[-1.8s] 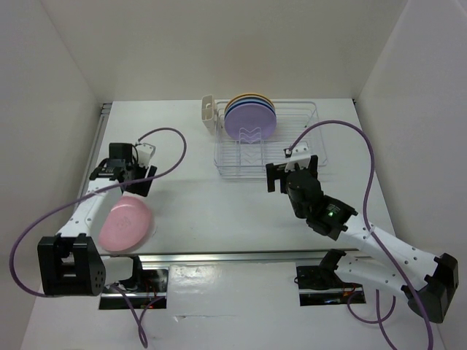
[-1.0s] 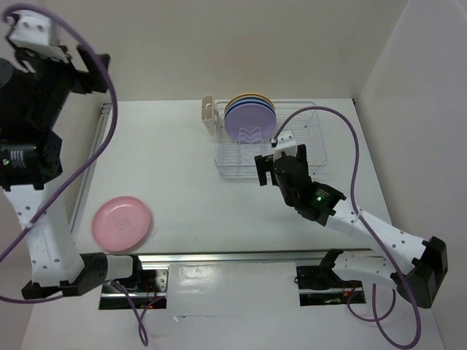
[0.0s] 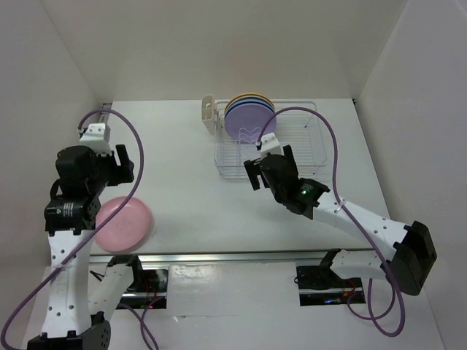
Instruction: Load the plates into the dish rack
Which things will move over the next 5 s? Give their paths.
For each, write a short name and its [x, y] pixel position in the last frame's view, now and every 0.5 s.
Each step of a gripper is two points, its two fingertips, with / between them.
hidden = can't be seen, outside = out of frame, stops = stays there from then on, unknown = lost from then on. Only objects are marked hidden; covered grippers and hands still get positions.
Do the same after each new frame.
robot's left gripper: [109, 164]/[132, 163] [138, 97]/[154, 117] [149, 95]/[147, 99] [78, 114]/[96, 96] [69, 208]/[91, 187] [79, 198]/[104, 188] [93, 198]/[117, 194] [98, 206]/[122, 205] [98, 202]/[121, 202] [102, 200]/[123, 200] [106, 206]/[125, 207]
robot's right gripper: [256, 172]/[281, 162] [253, 173]/[278, 163] [253, 173]/[278, 164] [262, 174]/[288, 168] [262, 173]/[288, 168] [269, 172]/[296, 168] [277, 176]/[303, 175] [278, 179]/[304, 178] [281, 179]/[307, 179] [283, 181]/[309, 181] [285, 181]/[311, 181]

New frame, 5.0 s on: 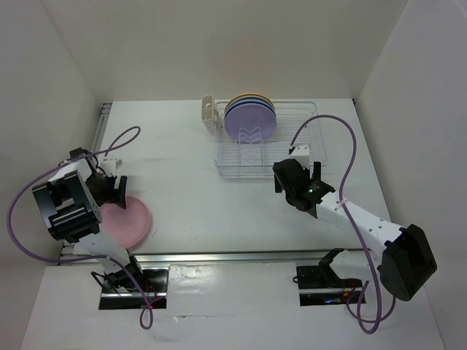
pink plate: [121, 223] [129, 220] [150, 206] [156, 189] [165, 168] [170, 163] [175, 120] [221, 110] [238, 107] [251, 109] [258, 118]
robot's left gripper: [106, 206]/[125, 207] [116, 202]/[129, 203] [129, 200]/[129, 200] [133, 185]/[133, 185] [142, 160]/[142, 160] [149, 163]/[149, 163] [147, 108]/[147, 108] [206, 88]/[206, 88] [220, 95]/[220, 95] [233, 99]/[233, 99] [245, 104]/[245, 104]
robot's right gripper: [285, 181]/[311, 181] [286, 180]/[312, 181] [286, 180]/[312, 181] [286, 180]/[312, 181] [286, 180]/[312, 180] [283, 172]/[309, 172] [283, 172]/[309, 171] [283, 172]/[310, 172] [285, 175]/[312, 175] [289, 180]/[316, 181] [293, 183]/[320, 184]

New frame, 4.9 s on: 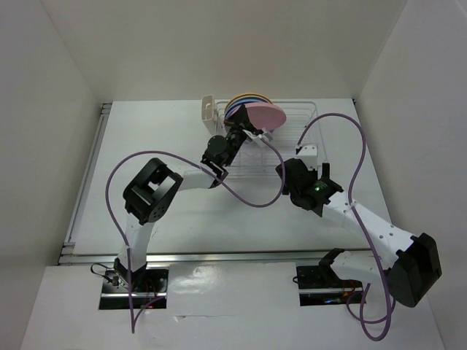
pink plate: [259, 117] [255, 118] [252, 124] [250, 128] stops
robot's left gripper: [244, 105]/[244, 105] [238, 106]/[238, 106] [234, 113]/[237, 117] [225, 112]/[234, 124] [204, 96]/[224, 111] [178, 91]/[198, 107] [209, 120]/[220, 134] [224, 100]/[235, 117] [196, 79]/[214, 88] [197, 71]/[217, 81] [196, 73]/[216, 83]
robot's right gripper: [293, 183]/[320, 184] [293, 184]/[320, 185] [293, 184]/[319, 184] [291, 182]/[317, 183] [281, 169]/[307, 167] [283, 149]/[311, 147] [285, 140]/[314, 140] [261, 130]/[288, 125] [292, 100]/[325, 99] [299, 94]/[332, 93] [298, 95]/[331, 93]

